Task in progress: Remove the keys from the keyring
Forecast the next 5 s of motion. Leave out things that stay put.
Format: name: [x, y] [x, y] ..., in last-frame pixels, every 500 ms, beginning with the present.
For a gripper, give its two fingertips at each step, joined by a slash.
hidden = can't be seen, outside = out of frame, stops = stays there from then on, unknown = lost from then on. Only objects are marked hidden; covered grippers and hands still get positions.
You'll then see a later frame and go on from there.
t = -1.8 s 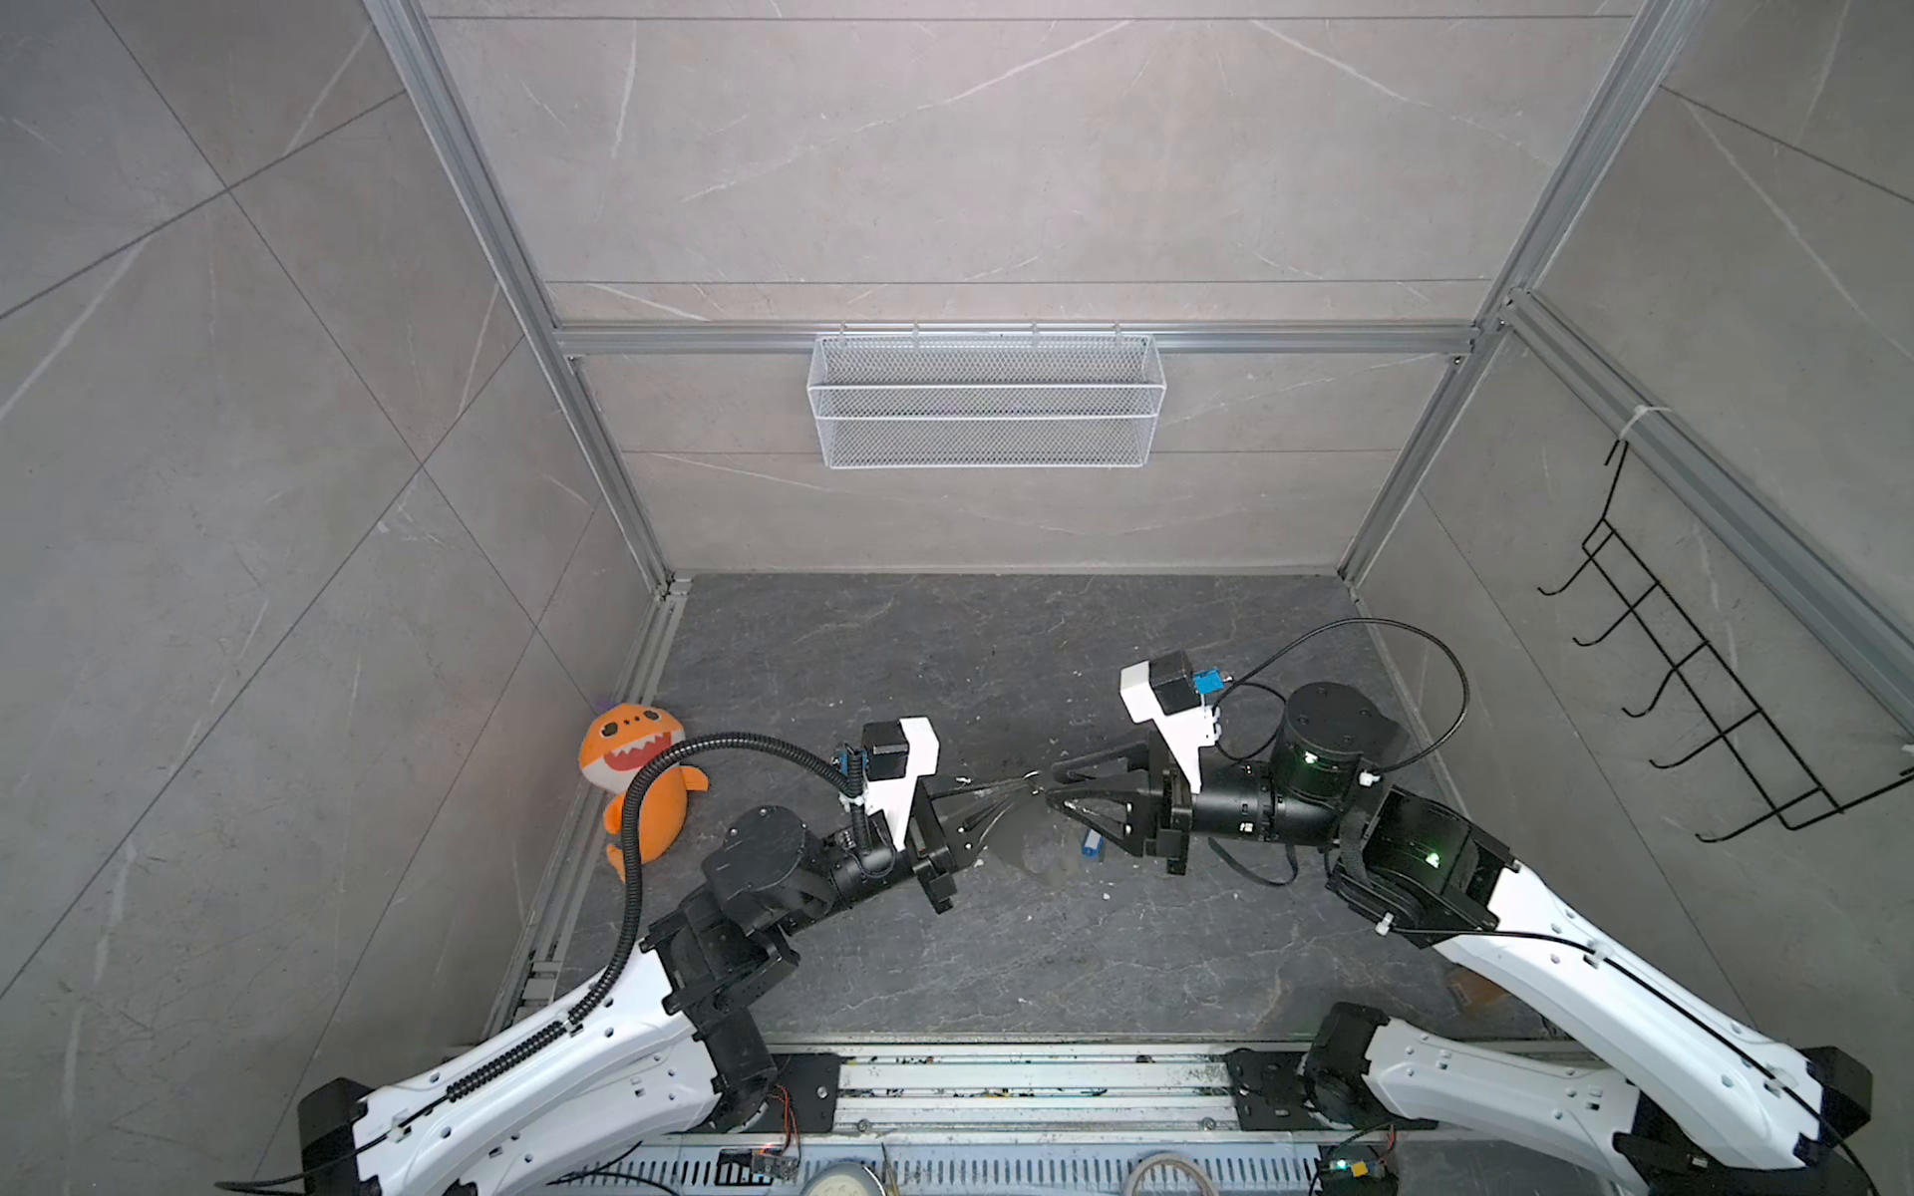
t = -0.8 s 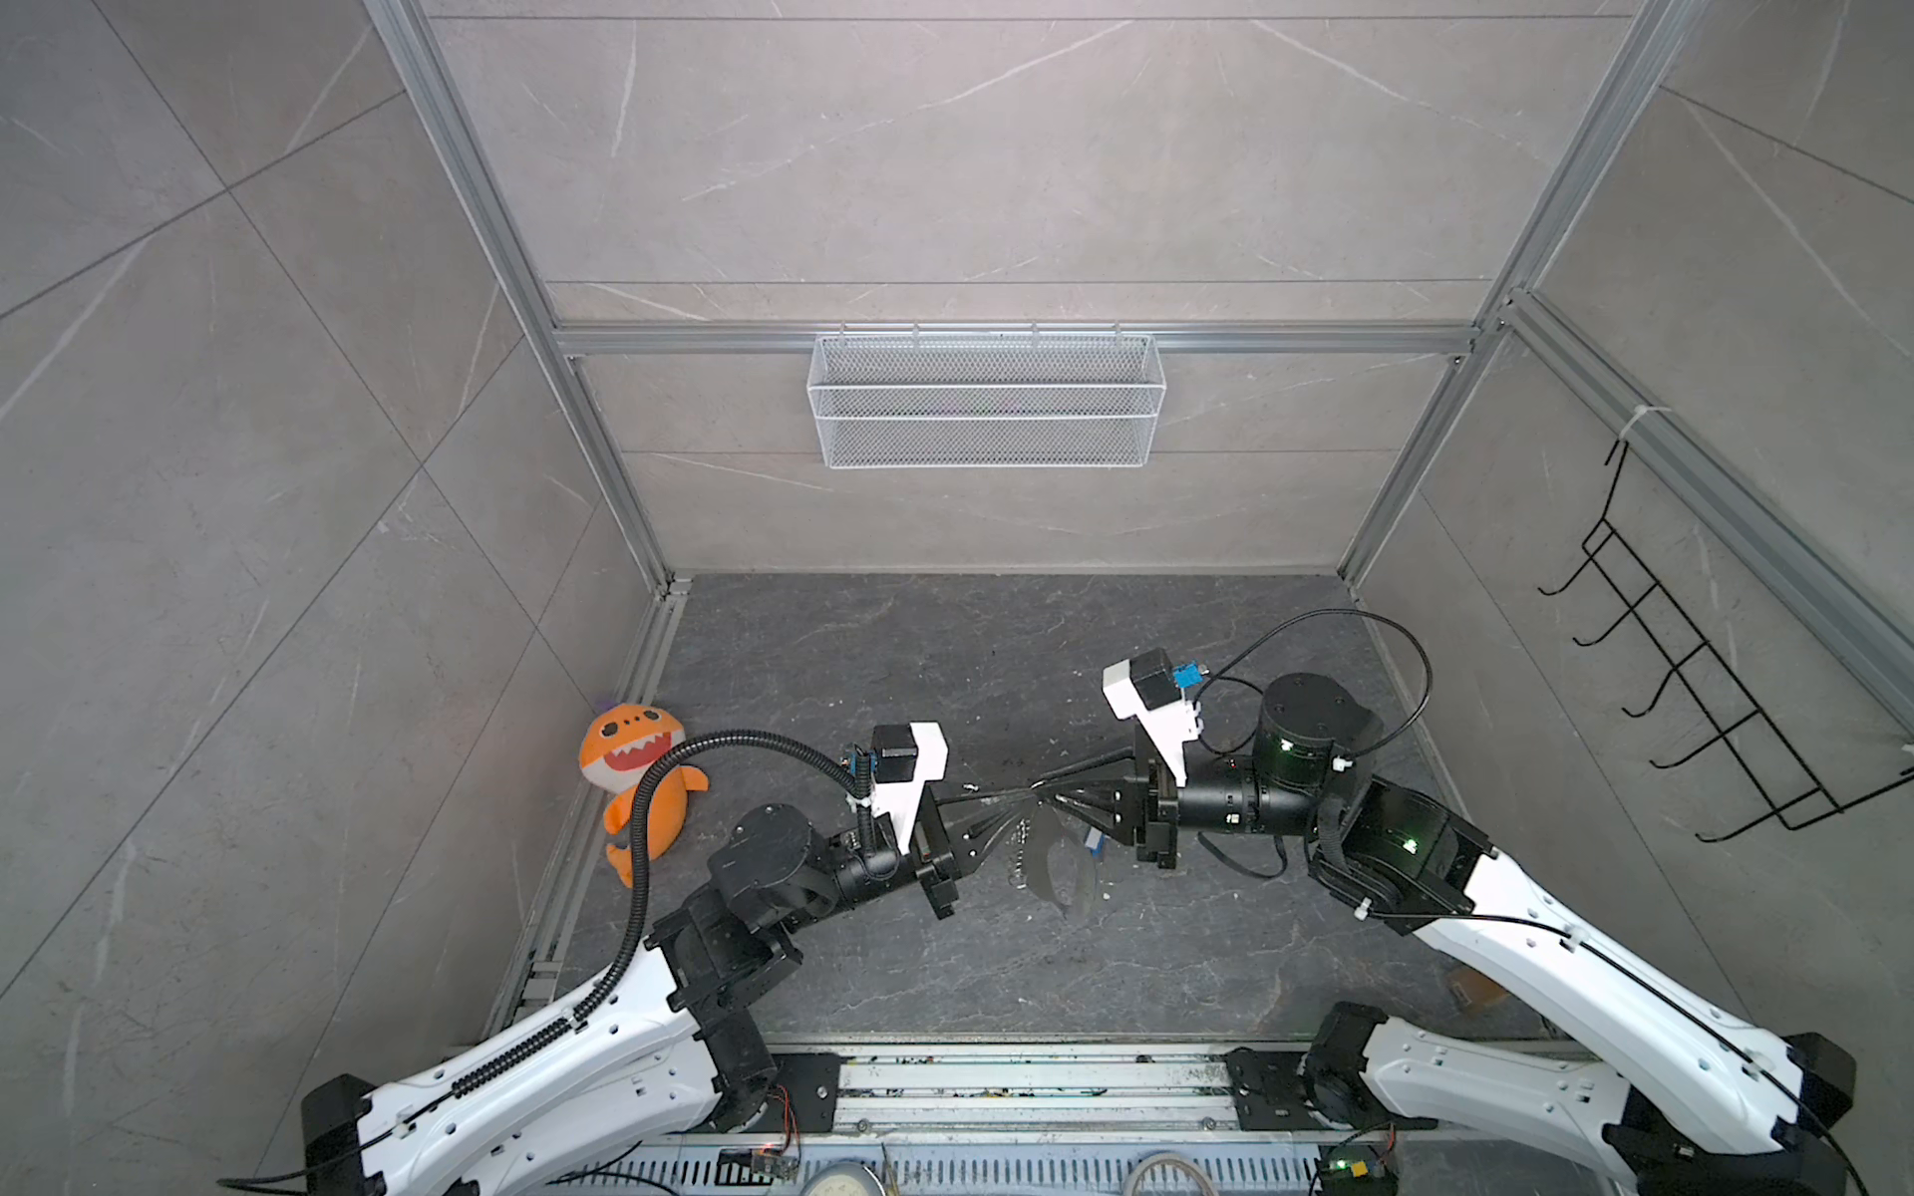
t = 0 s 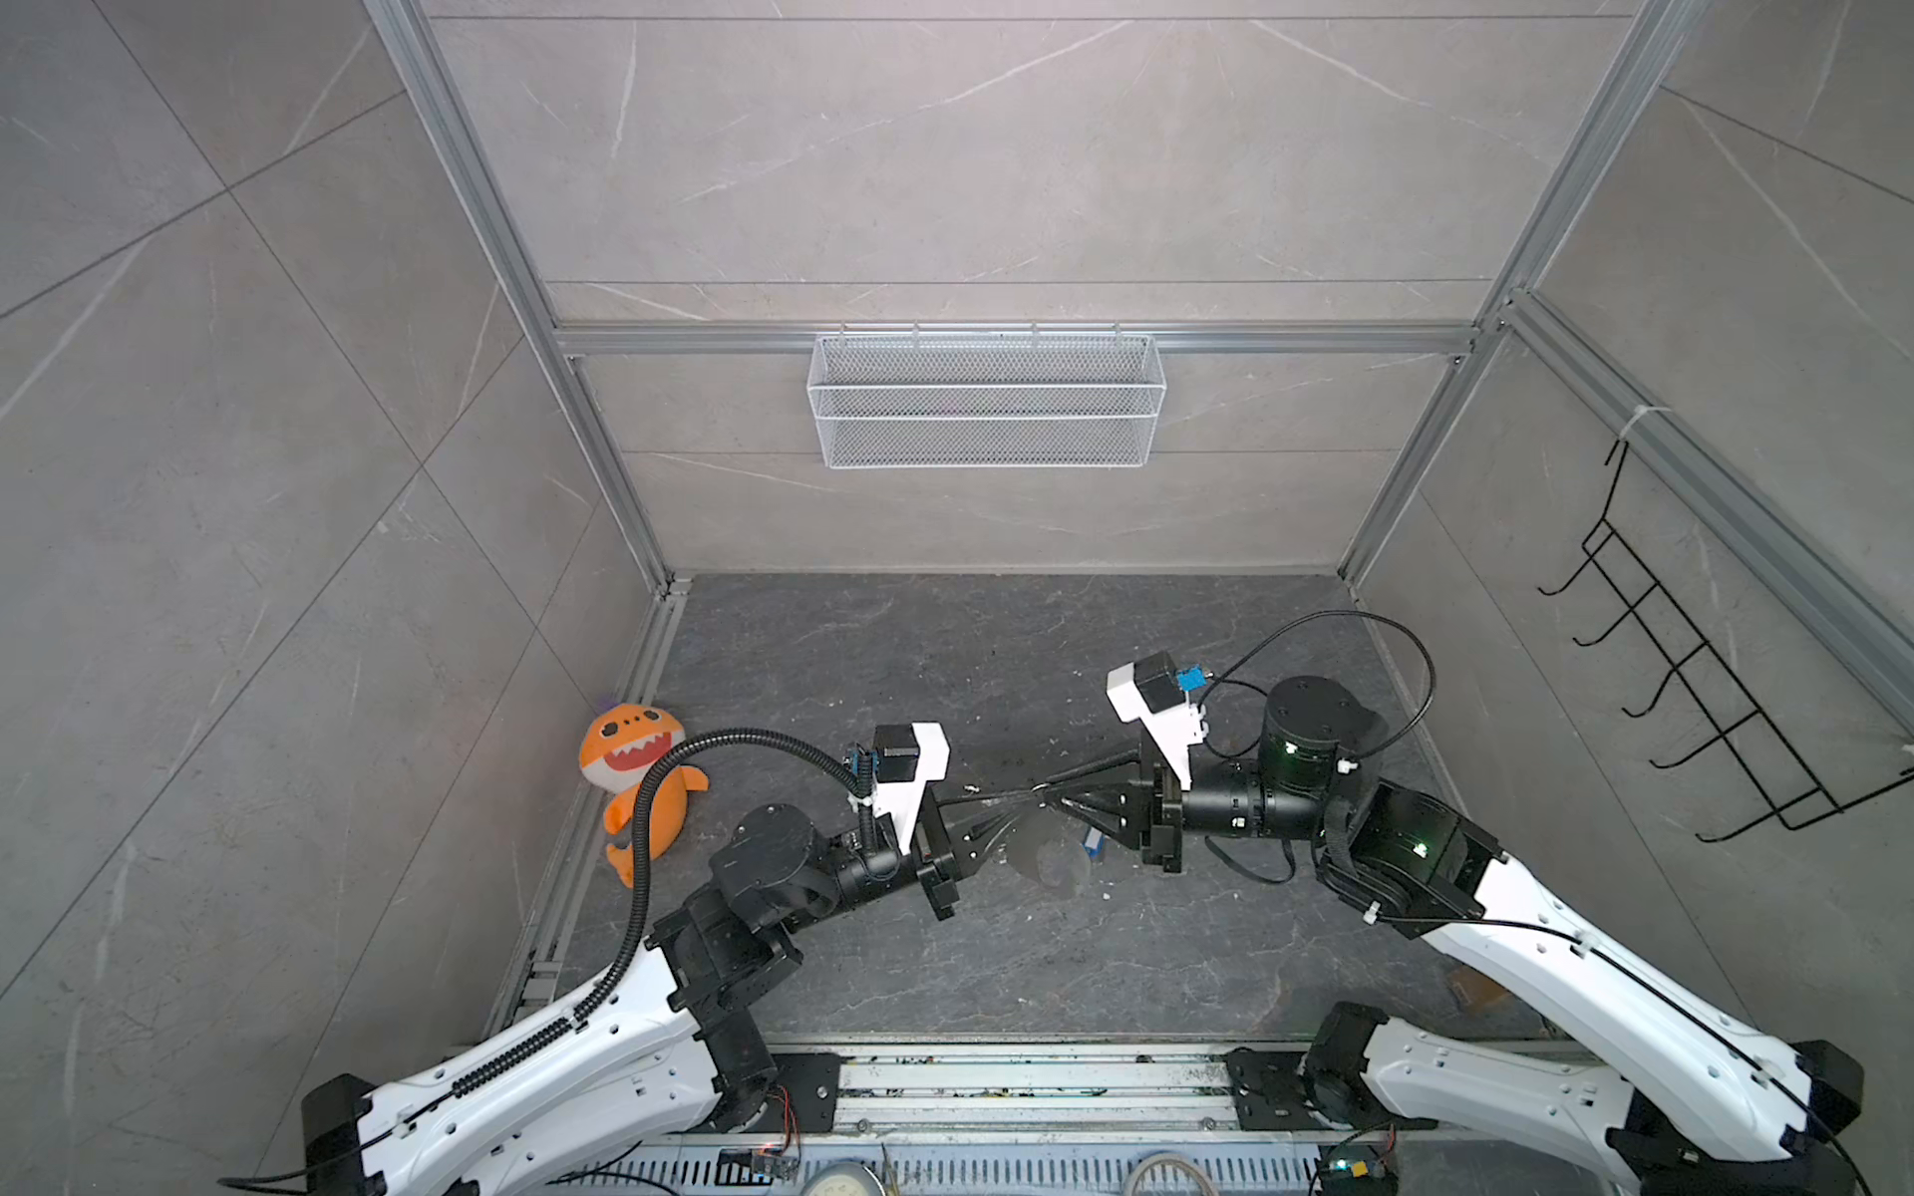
large flat metal keyring: [1044, 843] [1041, 855] [1052, 882] [1061, 907] [1060, 925] [1059, 936] [1050, 939] [1044, 855] [1035, 813] stops
red-headed key: [1053, 828] [1053, 834] [1063, 859] [1070, 881] [1069, 893] [1069, 900] [1071, 906] [1050, 825] [1044, 780] stops
robot's left gripper: [1031, 795]/[1032, 796] [1031, 790]/[1036, 800] [1026, 800]/[1038, 825] [1051, 852]/[1057, 869] [1062, 859]/[1068, 875] [1063, 870]/[1065, 878] [1063, 869]/[1063, 870] [1033, 803]/[1033, 804] [1015, 753]/[1015, 754] stops
robot's right gripper: [1045, 794]/[1046, 786] [1052, 796]/[1052, 796] [1061, 813]/[1061, 813] [1072, 842]/[1072, 842] [1073, 866]/[1073, 866] [1069, 874]/[1069, 874] [1067, 869]/[1067, 868] [1091, 812]/[1103, 780] [1061, 822]/[1073, 788] [1031, 847]/[1042, 814] [1062, 803]/[1084, 769]

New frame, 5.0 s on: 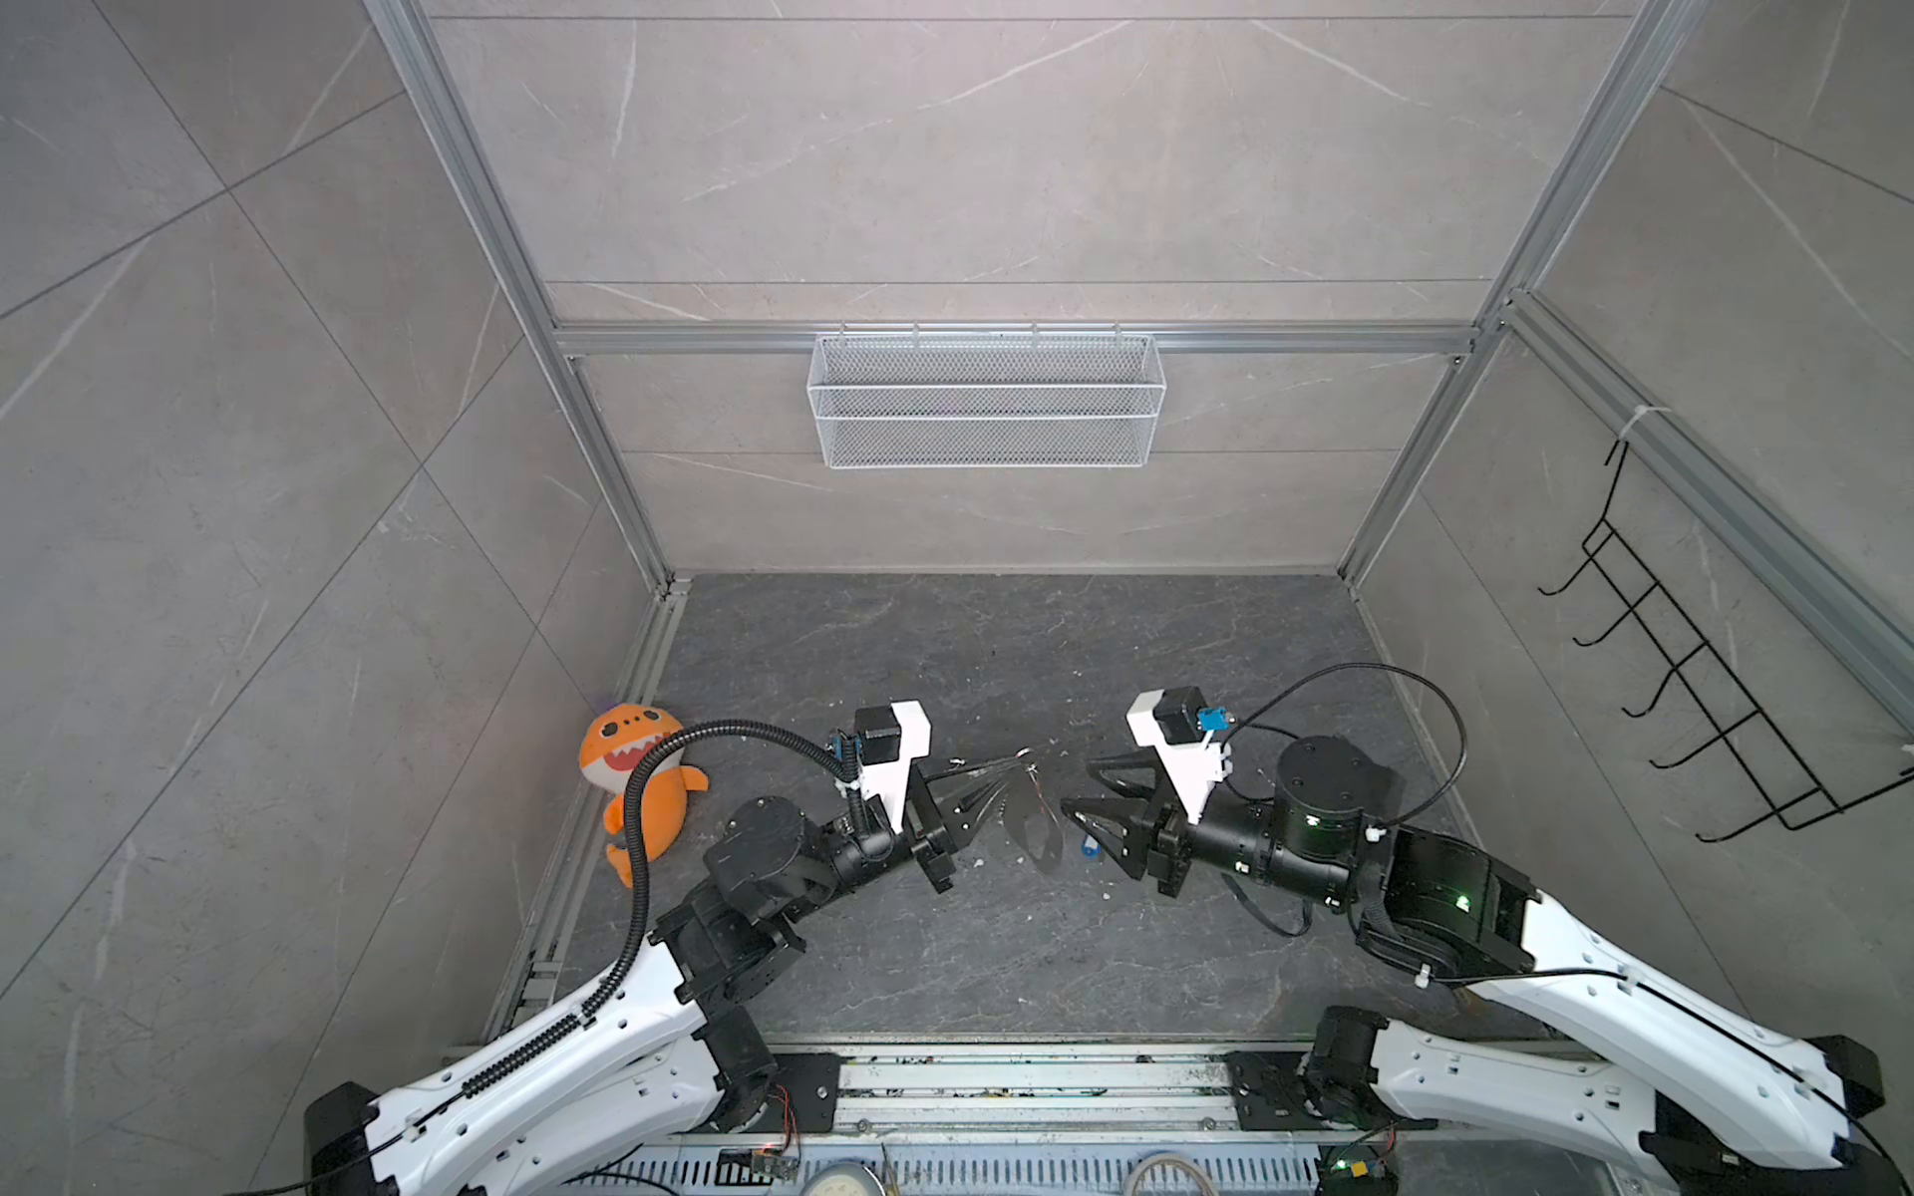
large flat metal keyring: [1032, 816] [1020, 816] [999, 816] [996, 816] [996, 816] [1008, 816] [1016, 821] [1012, 832] [999, 839] stops
red-headed key: [1035, 780] [1029, 783] [1026, 789] [1028, 792] [1031, 797] [1037, 794] [1031, 797] [1019, 803] [1010, 804] stops
robot's left gripper: [1013, 758]/[1014, 759] [1012, 762]/[1013, 762] [1013, 764]/[1013, 765] [1014, 767]/[1014, 768] [1013, 767]/[1014, 767] [1006, 771]/[1006, 772] [1001, 775]/[1001, 775] [993, 784]/[993, 785] stops
robot's right gripper: [1062, 803]/[1084, 769] [1037, 810]/[1059, 771] [1016, 808]/[1036, 774] [1014, 810]/[1037, 774] [1002, 818]/[1030, 774] [1024, 806]/[1054, 767] [1025, 819]/[1054, 777] [1041, 815]/[1070, 777] [1005, 836]/[1037, 794] stops

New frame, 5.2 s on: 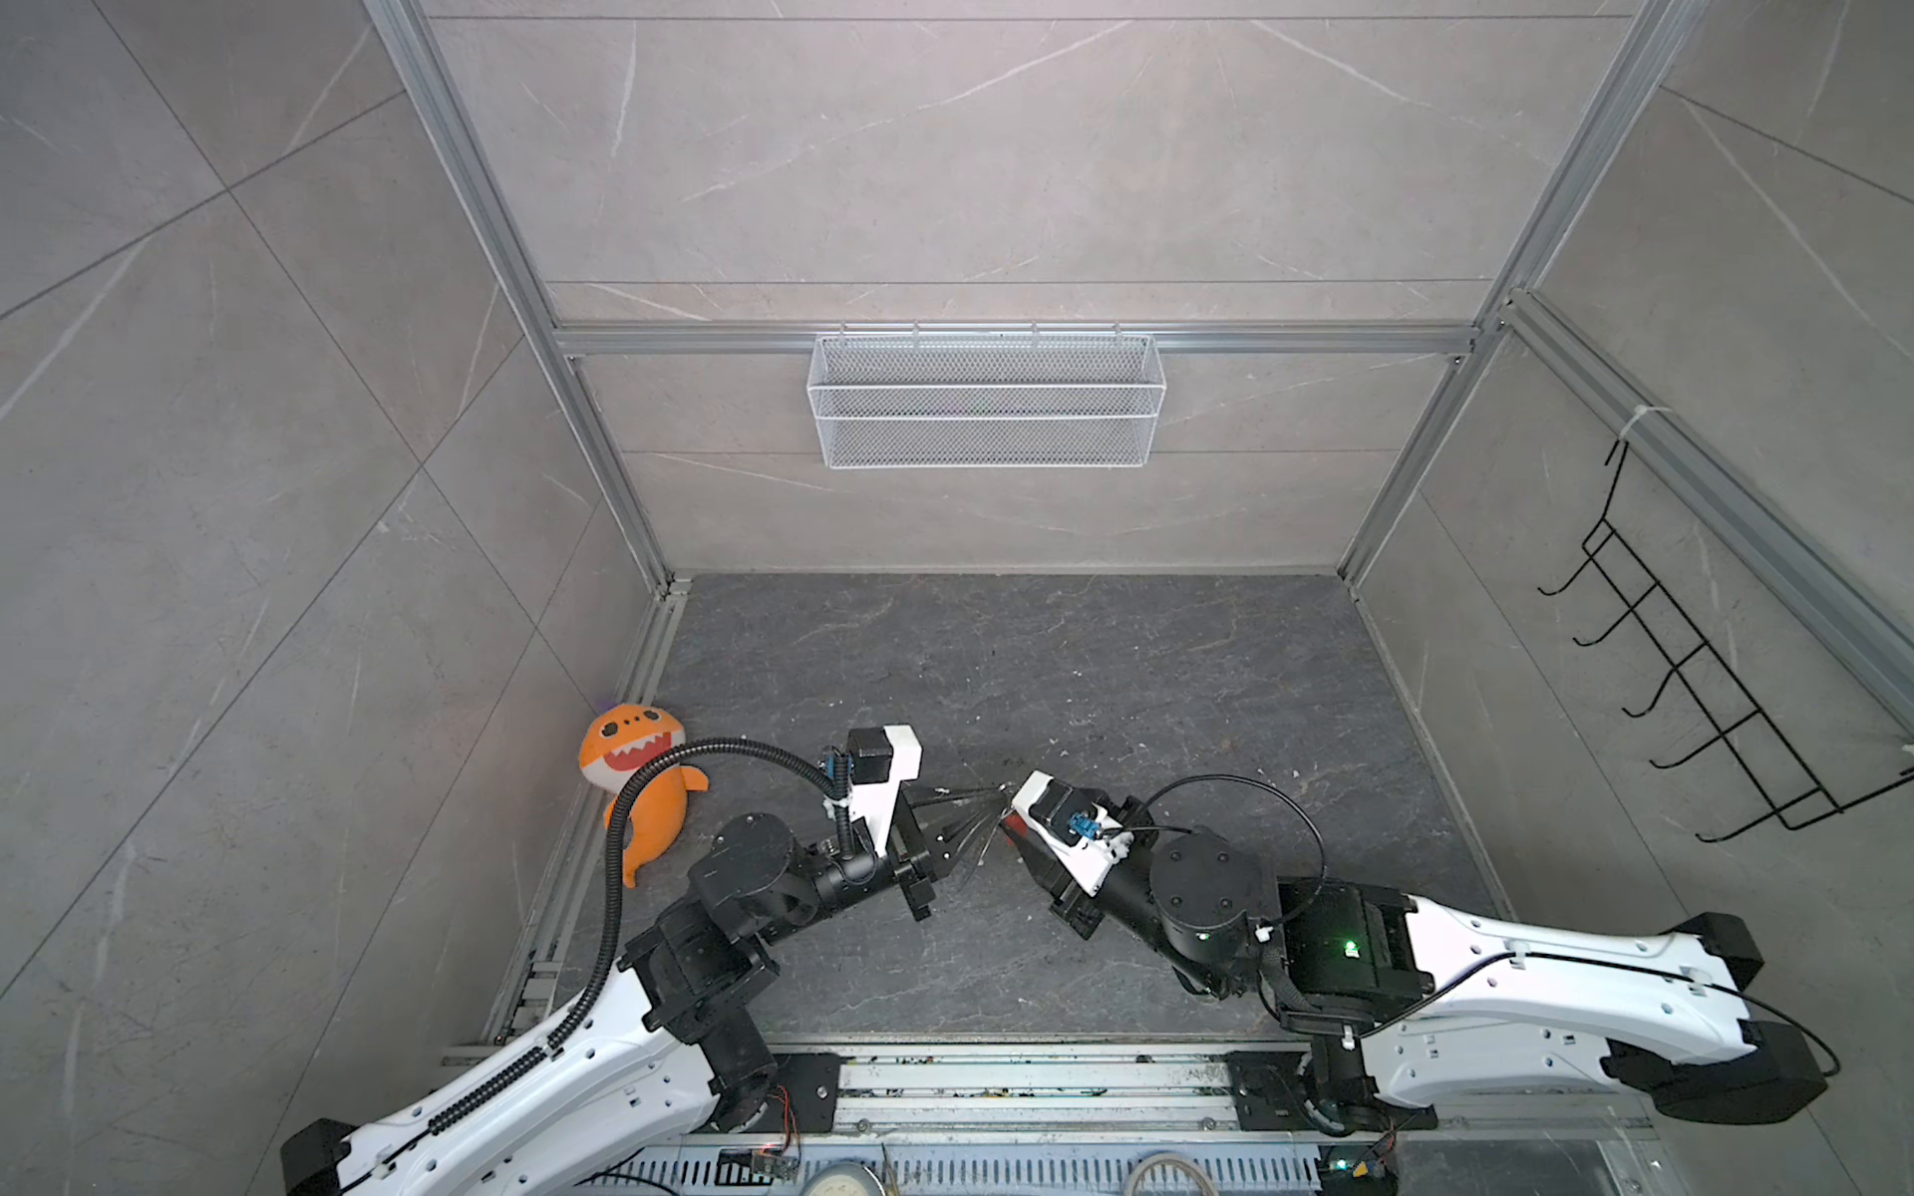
large flat metal keyring: [984, 846] [984, 852] [1005, 855] [1017, 880] [1022, 892] [1025, 901] [1025, 913] [1024, 926] stops
red-headed key: [1011, 822] [1014, 822] [1020, 822] [1027, 842] [1031, 857] [1034, 870] [1036, 882] [1037, 894] [1038, 904] stops
robot's left gripper: [1000, 795]/[1001, 795] [1002, 802]/[1002, 802] [1001, 807]/[1002, 808] [1008, 832]/[1009, 833] [1009, 845]/[1009, 846] [1010, 854]/[1010, 855] [1012, 865]/[1012, 866] [1009, 879]/[1009, 879] stops
robot's right gripper: [1002, 824]/[1029, 789] [1009, 813]/[1021, 797] [1016, 812]/[1017, 810] [1018, 836]/[1019, 835] [1024, 847]/[1024, 846] [1027, 853]/[1028, 852] [1031, 864]/[1031, 863] [1035, 875]/[1035, 874] [1032, 888]/[1032, 887] stops

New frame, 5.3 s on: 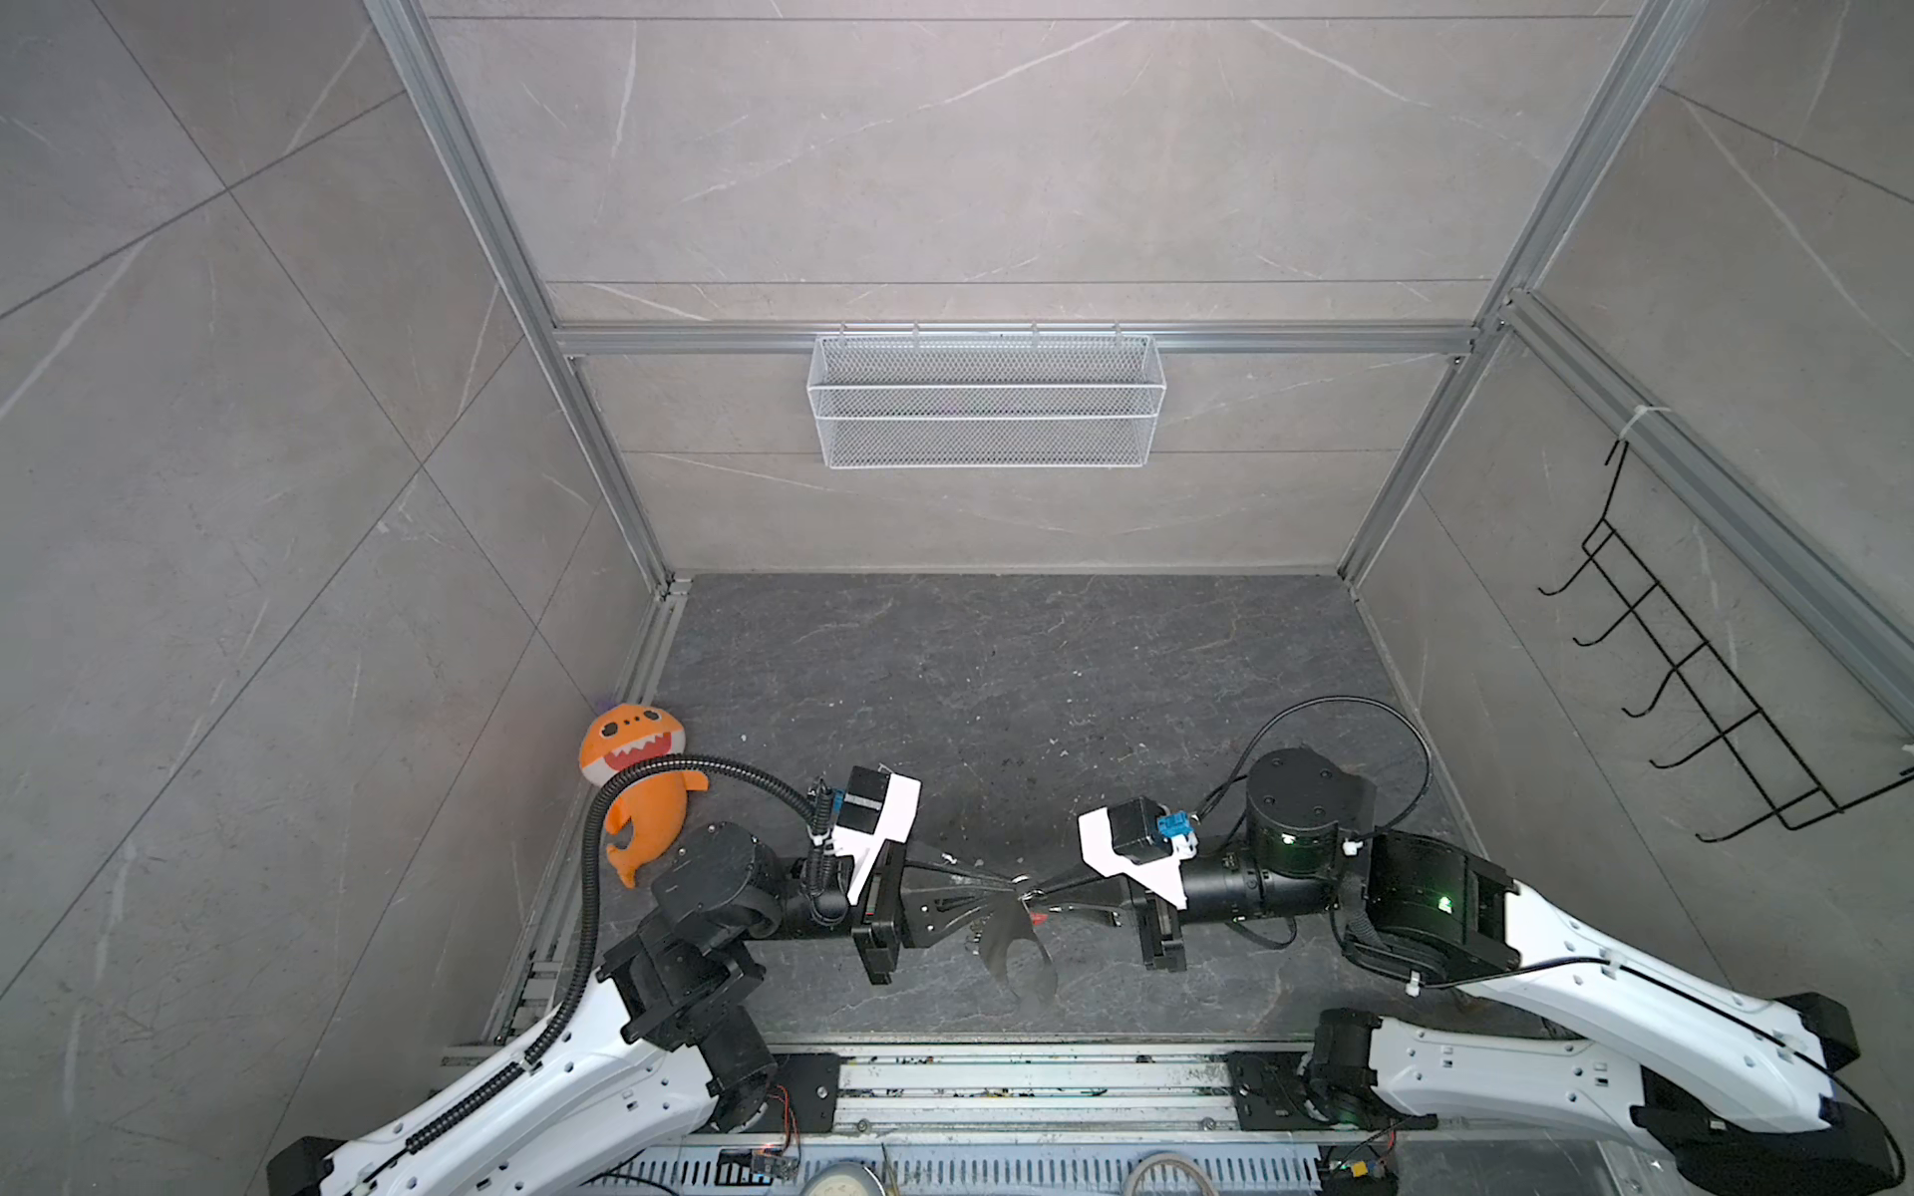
robot's left gripper: [1008, 894]/[1008, 895] [1008, 889]/[1008, 890] [999, 884]/[999, 884] [998, 876]/[998, 877] [996, 877]/[996, 878] [992, 873]/[992, 874] [994, 872]/[994, 873] [992, 843]/[999, 892] [1022, 837]/[1030, 864] [1032, 865]/[1036, 879] [1038, 873]/[1039, 877]
robot's right gripper: [1029, 900]/[1029, 899] [1015, 902]/[1014, 882] [1061, 909]/[1063, 857] [1032, 881]/[1037, 828] [1016, 897]/[1013, 846] [1011, 892]/[1009, 867] [1010, 876]/[1010, 876] [1034, 865]/[1034, 865] [1043, 886]/[1043, 886] stops

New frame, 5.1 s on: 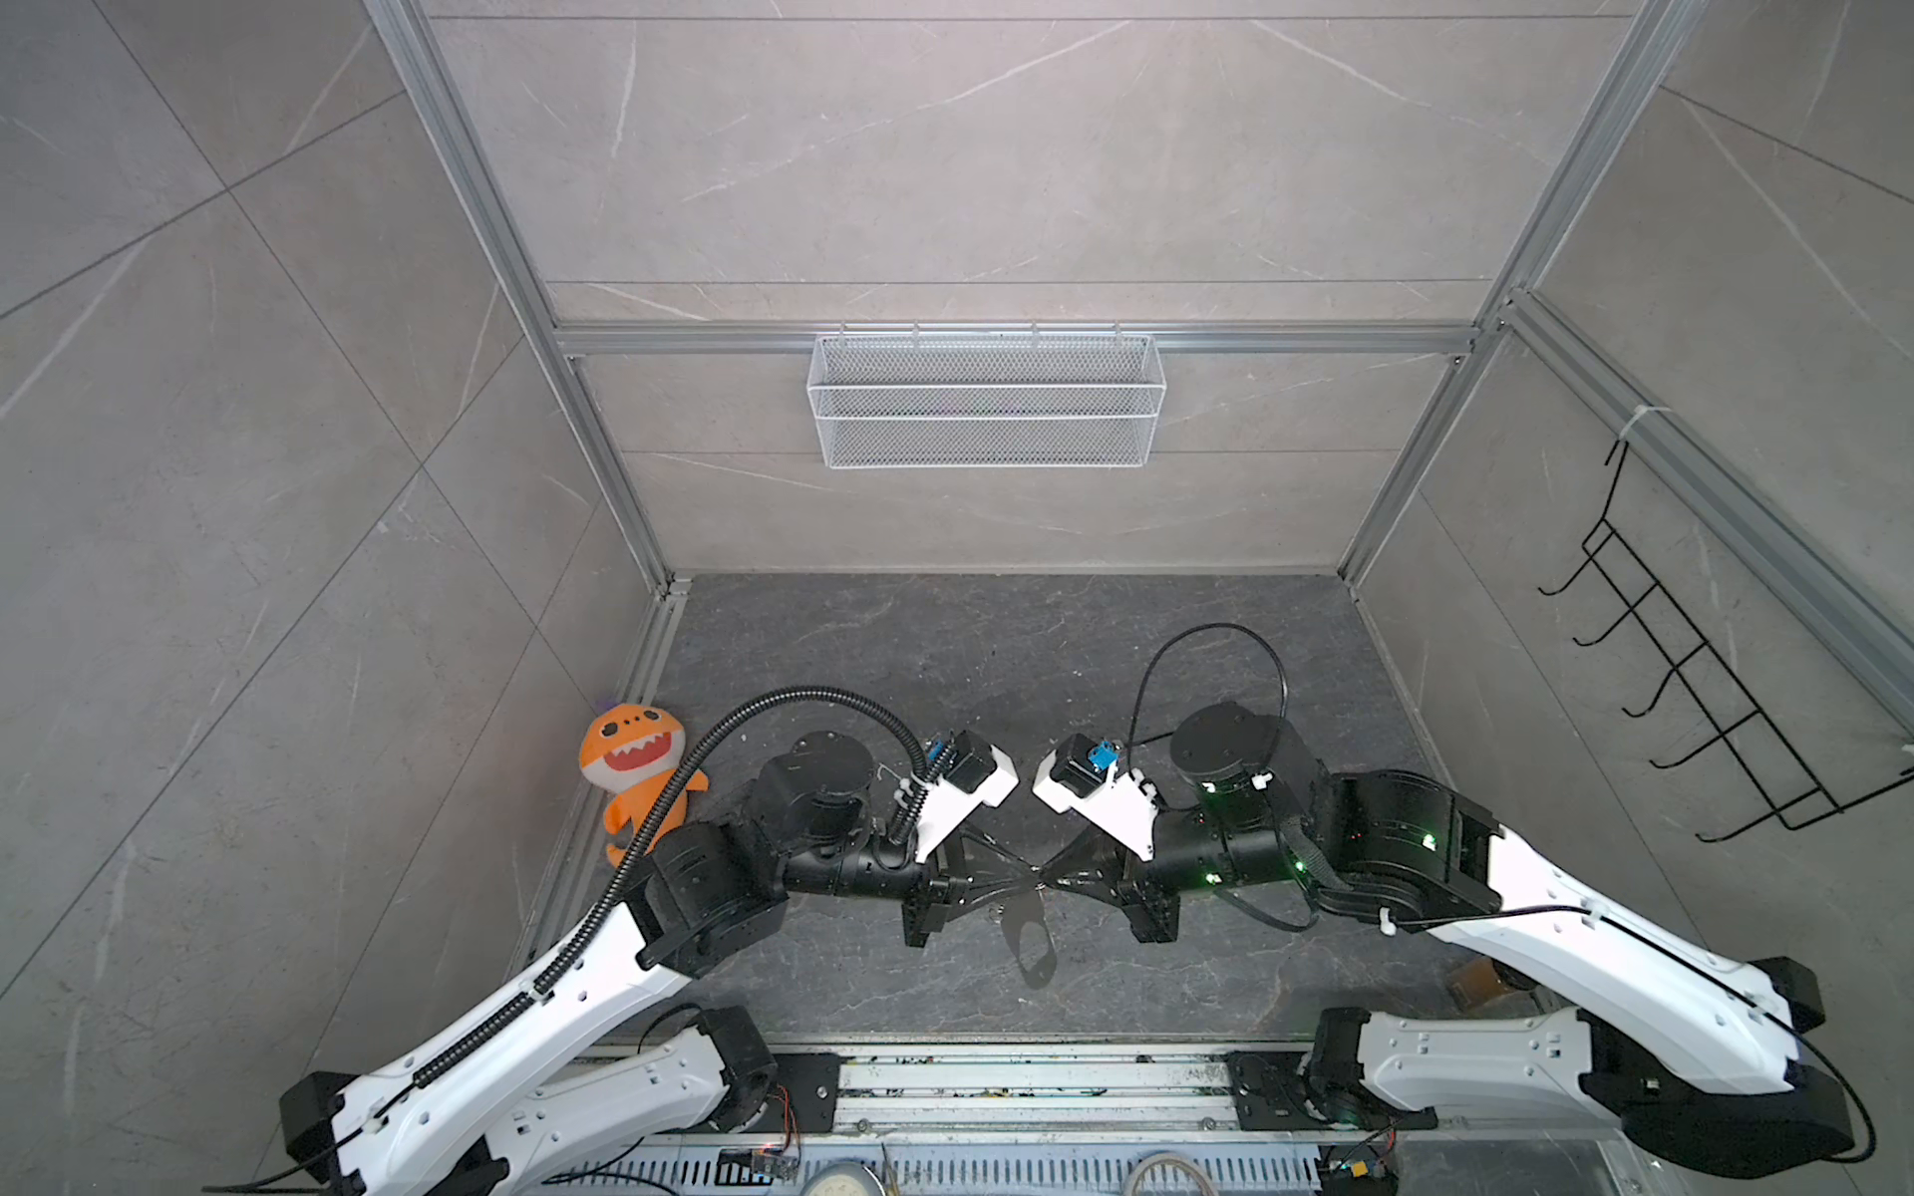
large flat metal keyring: [1026, 930] [1024, 916] [1023, 903] [1003, 904] [983, 906] [999, 907] [999, 913] [999, 920] [1003, 928] [1022, 935] [1021, 937]
robot's left gripper: [1038, 874]/[1039, 875] [1022, 861]/[1022, 862] [1006, 849]/[1006, 850] [1008, 850]/[1008, 851] [1006, 852]/[1006, 853] [997, 855]/[997, 856] [1000, 856]/[1000, 857] [1001, 855]/[1001, 856] [1001, 861]/[1001, 861] [998, 841]/[1005, 875] [1022, 863]/[1027, 880]
robot's right gripper: [1044, 877]/[1044, 877] [1038, 879]/[1047, 840] [1037, 884]/[1048, 837] [1011, 875]/[1018, 833] [1005, 872]/[1009, 850] [1030, 896]/[1036, 847] [1022, 889]/[1025, 836] [1008, 876]/[1008, 857] [1008, 865]/[1008, 865] [1025, 873]/[1025, 873] [1027, 895]/[1027, 895]

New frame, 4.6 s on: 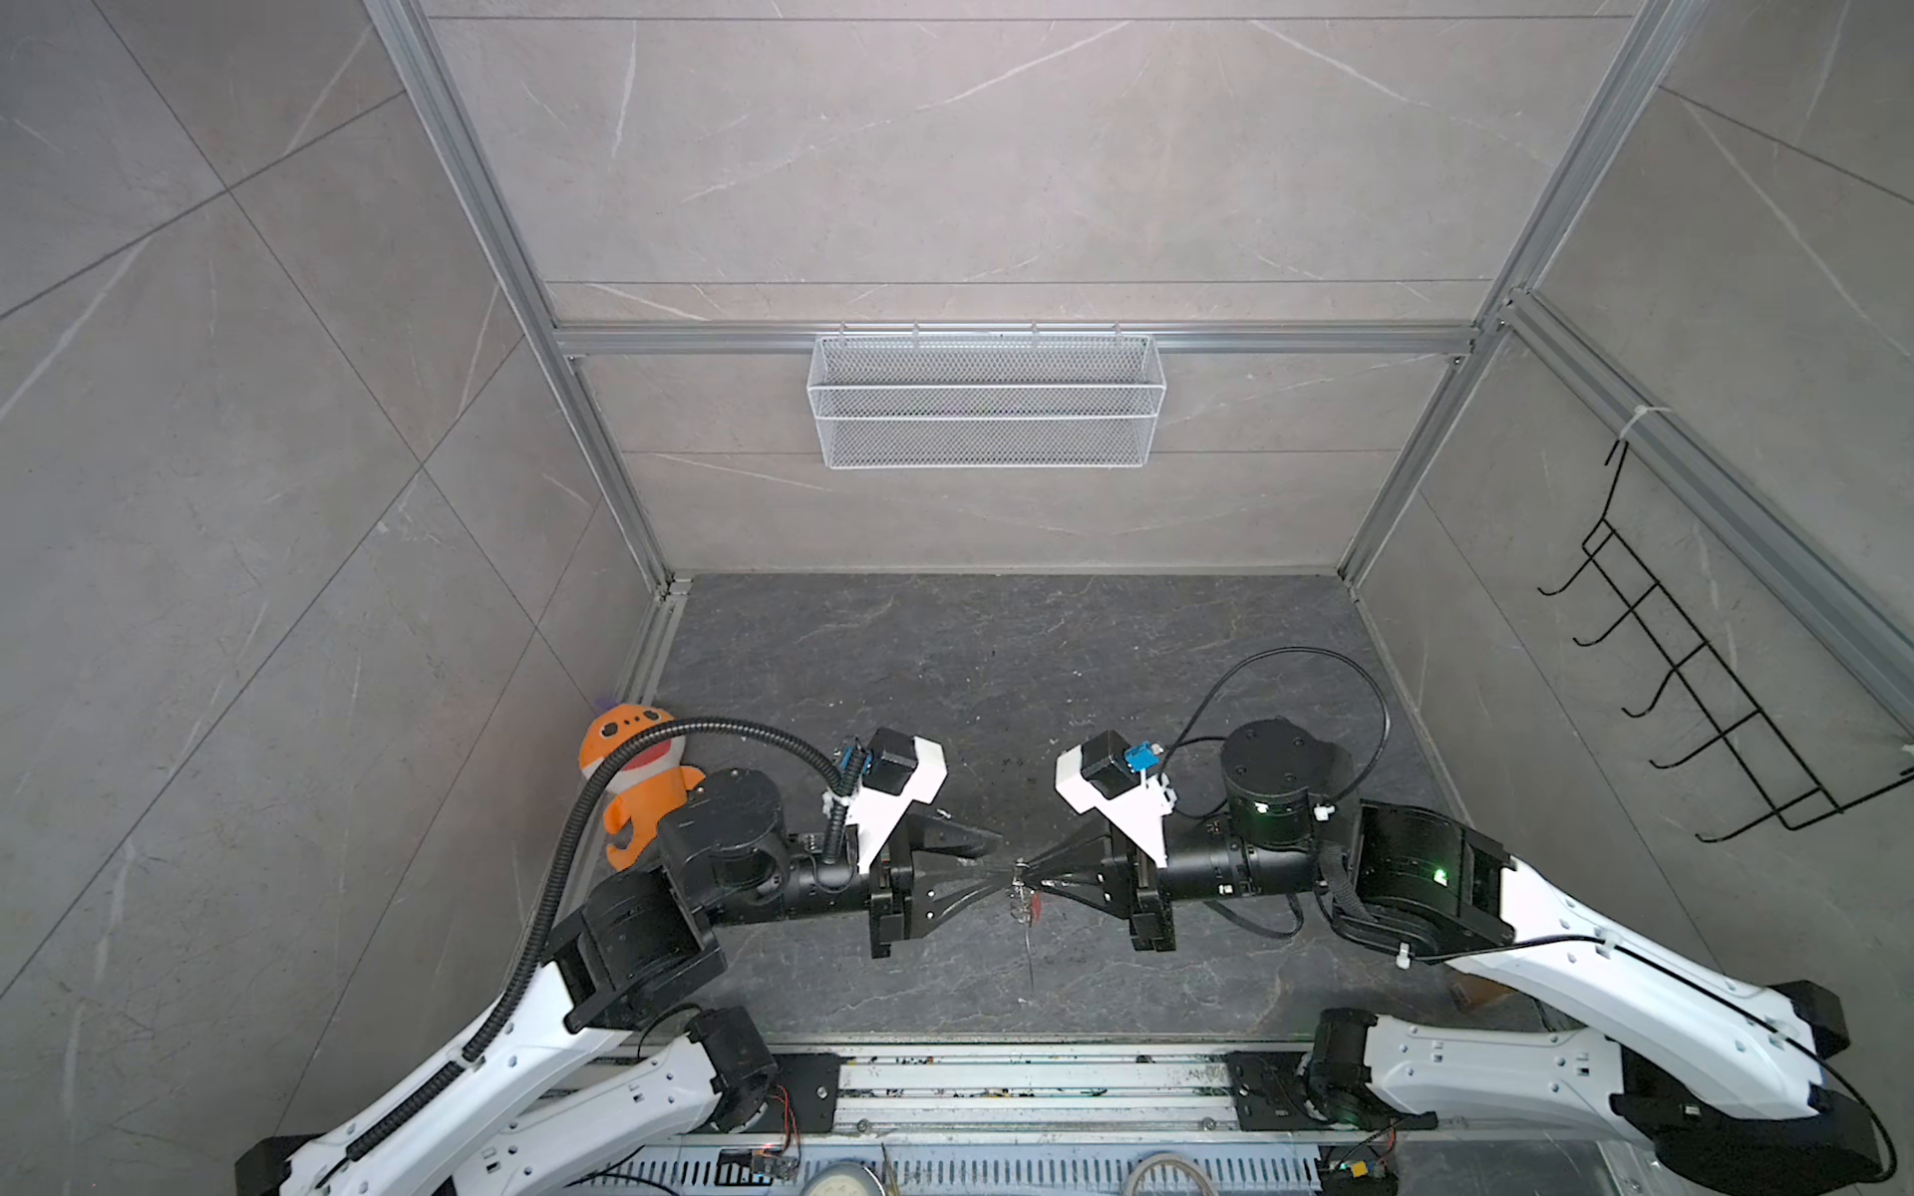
large flat metal keyring: [1026, 936] [1020, 938] [1014, 940] [1009, 939] [1019, 913] [1013, 901] [995, 894] [995, 894] [1000, 900] [985, 925] [999, 927]
red-headed key: [1029, 906] [1029, 909] [1029, 912] [1027, 913] [1012, 885] [1007, 870] [1002, 858] [1002, 858] [1002, 860] [1003, 871] [1008, 885]
robot's left gripper: [1005, 840]/[1013, 872] [1022, 865]/[1027, 882] [1019, 873]/[1023, 886] [1018, 884]/[1018, 885] [992, 860]/[992, 861] [995, 847]/[995, 848] [989, 836]/[990, 836] [984, 830]/[984, 831] [984, 830]/[985, 831] [988, 849]/[988, 849] [997, 880]/[997, 881]
robot's right gripper: [1025, 877]/[1025, 877] [1027, 896]/[1027, 896] [1028, 894]/[1028, 894] [1020, 894]/[1024, 874] [1033, 890]/[1040, 850] [1017, 877]/[1024, 834] [1000, 870]/[1009, 833] [997, 863]/[1000, 849] [986, 857]/[986, 857] [990, 898]/[997, 868] [1032, 908]/[1038, 853]

